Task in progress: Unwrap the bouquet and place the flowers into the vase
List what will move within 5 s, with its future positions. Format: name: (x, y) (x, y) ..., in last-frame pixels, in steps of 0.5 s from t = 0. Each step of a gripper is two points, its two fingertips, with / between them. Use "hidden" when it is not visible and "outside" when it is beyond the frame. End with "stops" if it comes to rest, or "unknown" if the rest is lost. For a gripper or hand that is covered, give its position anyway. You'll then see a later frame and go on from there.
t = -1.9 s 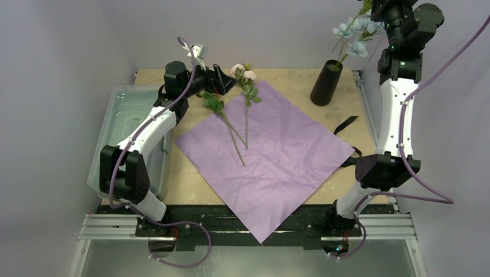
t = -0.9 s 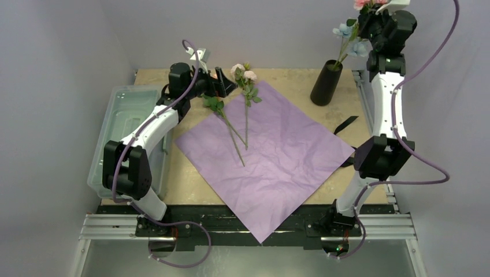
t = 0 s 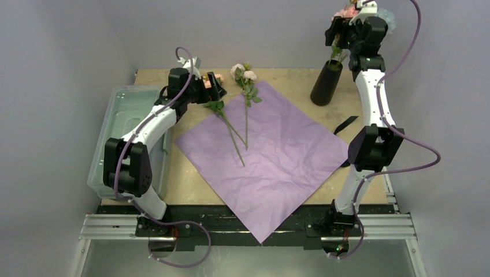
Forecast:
orange rose stem: (224, 109) (224, 109) (224, 109) (224, 109) (225, 109) (225, 109) (226, 105) (227, 92) (236, 77) (259, 66) (277, 74)
robot's left gripper: (208, 95)/(225, 92) (207, 109)/(217, 106) (222, 118)/(225, 116) (227, 124)/(231, 122) (230, 122)/(230, 122) (230, 123)/(231, 122) (233, 119)/(234, 118) (234, 115)/(234, 115) (237, 100)/(237, 100) (263, 107)/(263, 107) (271, 116)/(271, 118)
robot's right gripper: (327, 31)/(348, 30) (327, 26)/(352, 23) (316, 37)/(340, 32) (315, 37)/(339, 32) (314, 37)/(338, 32) (314, 37)/(337, 32) (313, 38)/(336, 33) (313, 39)/(336, 34) (298, 54)/(315, 49) (272, 73)/(279, 67) (272, 76)/(272, 76)

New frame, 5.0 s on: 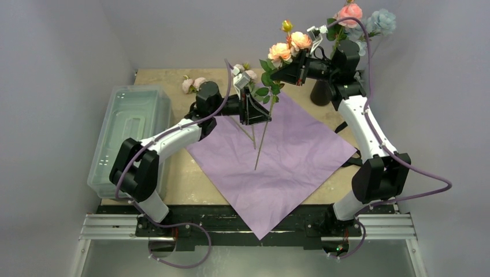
orange rose stem: (279, 75) (311, 52) (350, 17) (363, 21) (364, 24) (361, 29) (360, 34) (361, 35) stops
blue flower stem: (367, 32) (367, 32) (358, 37) (358, 38) (358, 38) (362, 38) (364, 36) stops
robot's left gripper: (271, 115)/(271, 118) (245, 89)/(254, 96) (231, 84)/(244, 88) (228, 84)/(243, 88) (226, 88)/(241, 91) (223, 93)/(240, 96) (220, 97)/(238, 98) (225, 102)/(243, 105) (222, 102)/(236, 101) (214, 113)/(226, 111) (216, 110)/(218, 110)
robot's right gripper: (272, 76)/(272, 76) (300, 50)/(300, 50) outside outside (371, 5)/(371, 5) (354, 24)/(362, 24) (344, 31)/(366, 35) (349, 36)/(372, 41) (349, 45)/(373, 49) (344, 51)/(368, 55) (343, 52)/(366, 56)

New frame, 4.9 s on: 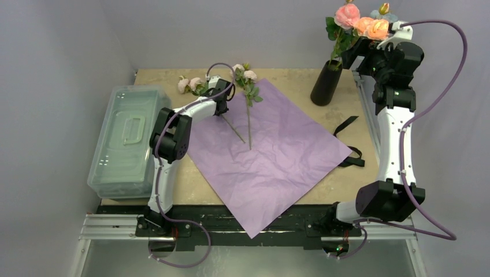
pale pink rose stem: (207, 102) (212, 89) (221, 67) (253, 50) (284, 50) (292, 50) (322, 36) (340, 28) (352, 24) (352, 28) (348, 32)
robot's left gripper: (216, 110)/(218, 110) (214, 98)/(214, 97) (220, 81)/(220, 81) (249, 69)/(249, 70) (274, 78)/(274, 78) (275, 83)/(275, 84) (244, 66)/(258, 71) (219, 61)/(234, 61) (214, 67)/(232, 66) (214, 68)/(232, 68) (218, 75)/(237, 75)
robot's right gripper: (343, 52)/(367, 56) (333, 57)/(354, 59) (306, 69)/(322, 67) (283, 70)/(294, 67) (280, 58)/(285, 55) (283, 52)/(283, 52) (323, 27)/(323, 27) outside (365, 4)/(365, 4) (354, 22)/(354, 22) (341, 33)/(357, 31)

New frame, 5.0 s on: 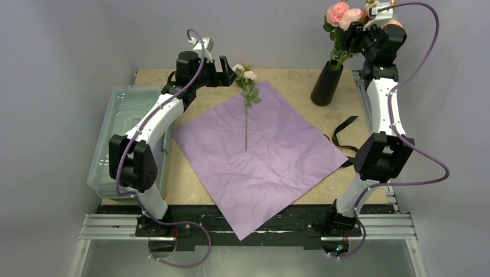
pale pink rose stem: (348, 32) (345, 37) (342, 39) (339, 40) (336, 41) stops
pale pink rose stem: (246, 96) (246, 96) (246, 96) (246, 96) (245, 96) (245, 93) (243, 77) (246, 55) (259, 51) (272, 54) (284, 57)
robot's left gripper: (218, 74)/(237, 75) (226, 85)/(245, 86) (234, 99)/(253, 101) (236, 99)/(250, 102) (241, 102)/(249, 104) (243, 102)/(243, 102) (242, 84)/(242, 84) (239, 71)/(239, 71) (254, 78)/(254, 78) (259, 87)/(259, 87) (253, 77)/(259, 93)
robot's right gripper: (342, 33)/(357, 31) (336, 42)/(359, 39) (330, 52)/(353, 46) (331, 56)/(355, 48) (329, 62)/(352, 55) (329, 62)/(352, 55) (328, 59)/(350, 52) (307, 62)/(326, 55) (277, 68)/(289, 59) (275, 61)/(278, 58) (284, 56)/(284, 56)

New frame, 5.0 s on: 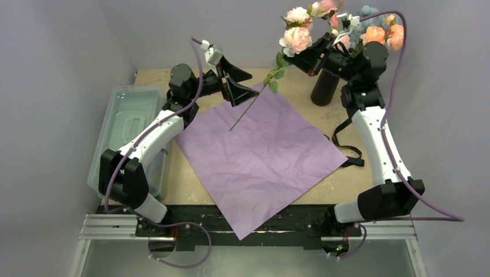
pale pink rose stem: (284, 57) (324, 33) (337, 29) (339, 28) (339, 29) (340, 32) (341, 33) (338, 35) (332, 40) stops
robot's left gripper: (252, 77)/(258, 92) (242, 74)/(251, 84) (242, 76)/(251, 86) (242, 77)/(251, 86) (242, 78)/(251, 87) (242, 79)/(252, 88) (241, 81)/(252, 89) (239, 83)/(251, 90) (238, 84)/(250, 91) (236, 85)/(249, 92) (228, 94)/(244, 98)
robot's right gripper: (286, 55)/(286, 55) (327, 31)/(327, 31) (340, 28)/(340, 28) (343, 23)/(343, 23) (340, 25)/(340, 25) (338, 32)/(338, 32) (341, 38)/(341, 38) (338, 41)/(341, 40) (331, 49)/(345, 43) (328, 58)/(347, 49) (325, 66)/(347, 56)

